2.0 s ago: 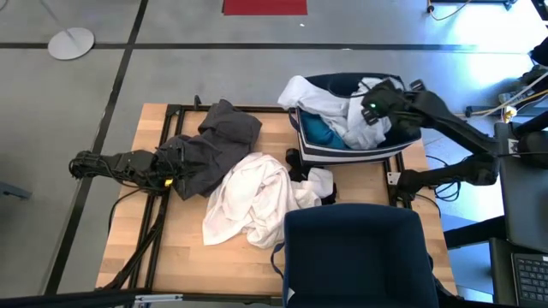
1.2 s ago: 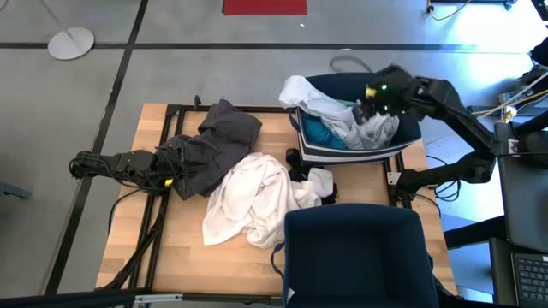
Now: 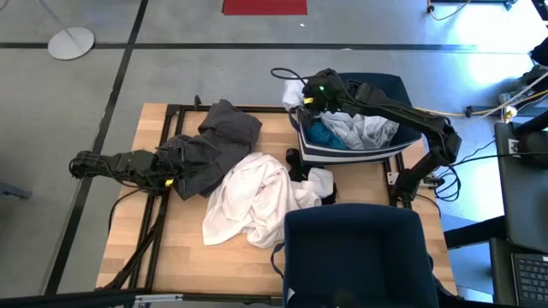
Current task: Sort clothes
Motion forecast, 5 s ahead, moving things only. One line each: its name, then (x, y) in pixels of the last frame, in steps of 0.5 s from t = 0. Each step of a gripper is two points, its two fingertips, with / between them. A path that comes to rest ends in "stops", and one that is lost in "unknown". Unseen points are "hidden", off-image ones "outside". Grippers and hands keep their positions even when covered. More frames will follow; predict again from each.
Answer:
light blue-gray shirt: (344, 116) (348, 115) (358, 122) stops
right gripper: (305, 108)/(306, 102) (329, 108)/(330, 103) (354, 122)/(356, 117) (360, 130)/(362, 124) (354, 126)/(350, 108) (300, 150)/(295, 131) (259, 172)/(253, 153) (254, 184)/(248, 164) (258, 193)/(254, 171) (259, 193)/(257, 177) (256, 186)/(255, 177)

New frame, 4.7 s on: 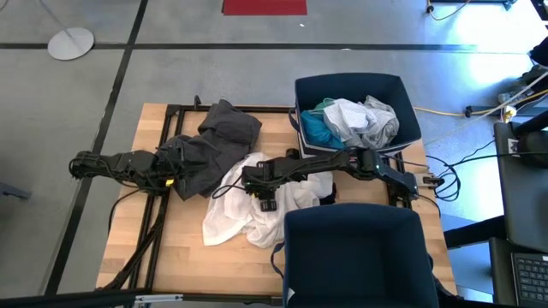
white shirt: (254, 202) (253, 201) (253, 190) (253, 174) (270, 157) (311, 149) (341, 166) (324, 187) (308, 208) (307, 212) (310, 213)
right gripper: (259, 192)/(258, 179) (254, 182)/(253, 175) (252, 168)/(253, 163) (253, 151)/(254, 146) (289, 133)/(291, 127) (359, 131)/(360, 126) (408, 155)/(410, 150) (378, 191)/(380, 186) (348, 227)/(350, 223) (338, 252)/(337, 246) (345, 257)/(348, 240)

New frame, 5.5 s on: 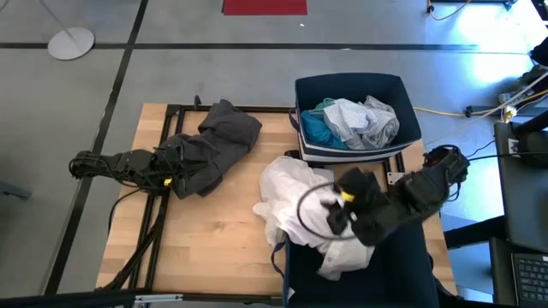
white shirt: (314, 216) (314, 216) (314, 216) (314, 216) (314, 217) (313, 217) (313, 217) (313, 211) (318, 197) (323, 190) (328, 206)
right gripper: (322, 206)/(332, 186) (289, 175)/(299, 156) (276, 168)/(283, 147) (278, 180)/(289, 161) (281, 188)/(293, 169) (283, 190)/(294, 175) (284, 184)/(287, 180) (280, 172)/(282, 168) (301, 155)/(302, 150) (325, 150)/(327, 145) (350, 189)/(352, 185)

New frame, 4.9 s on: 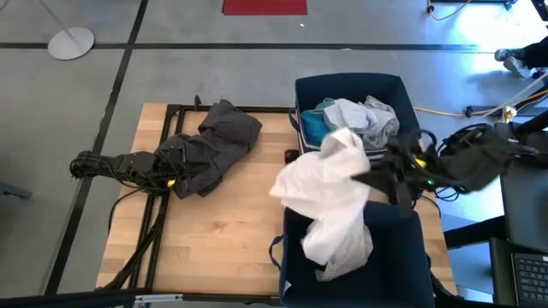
white shirt: (329, 202) (322, 220) (327, 226) (330, 233) (333, 241) (334, 244) (334, 244) (334, 244) (332, 244) (327, 241) (333, 250)
right gripper: (351, 179)/(353, 175) (346, 229)/(348, 225) (341, 248)/(341, 243) (342, 259)/(343, 251) (347, 257)/(350, 240) (333, 224)/(343, 204) (315, 203)/(324, 182) (311, 203)/(318, 185) (315, 200)/(318, 191) (324, 215)/(326, 210) (346, 247)/(347, 243)

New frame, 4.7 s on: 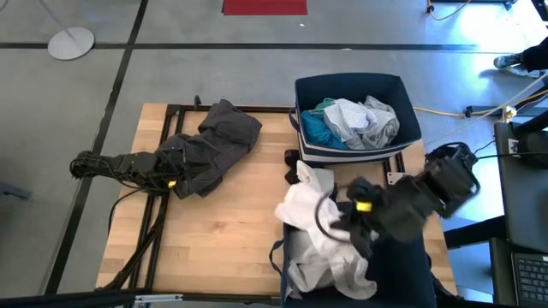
white shirt: (325, 240) (338, 256) (336, 263) (342, 266) stops
right gripper: (330, 226)/(331, 222) (356, 262)/(358, 257) (342, 259)/(345, 246) (324, 233)/(330, 212) (306, 198)/(313, 177) (294, 183)/(301, 162) (298, 181)/(304, 161) (303, 188)/(308, 168) (306, 190)/(309, 174) (306, 186)/(308, 178) (301, 181)/(301, 176)

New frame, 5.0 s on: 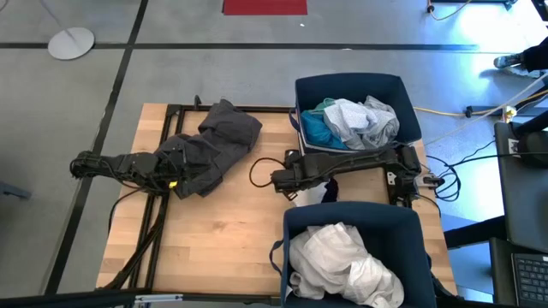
white sock: (309, 185) (300, 175) (306, 187) (322, 214) (326, 229) (324, 234) stops
right gripper: (301, 181)/(301, 176) (294, 174)/(296, 170) (301, 188)/(303, 184) (317, 217)/(319, 213) (322, 234)/(323, 230) (320, 242)/(323, 232) (318, 240)/(326, 222) (309, 211)/(315, 191) (298, 181)/(303, 161) (299, 178)/(303, 159) (301, 183)/(305, 163)

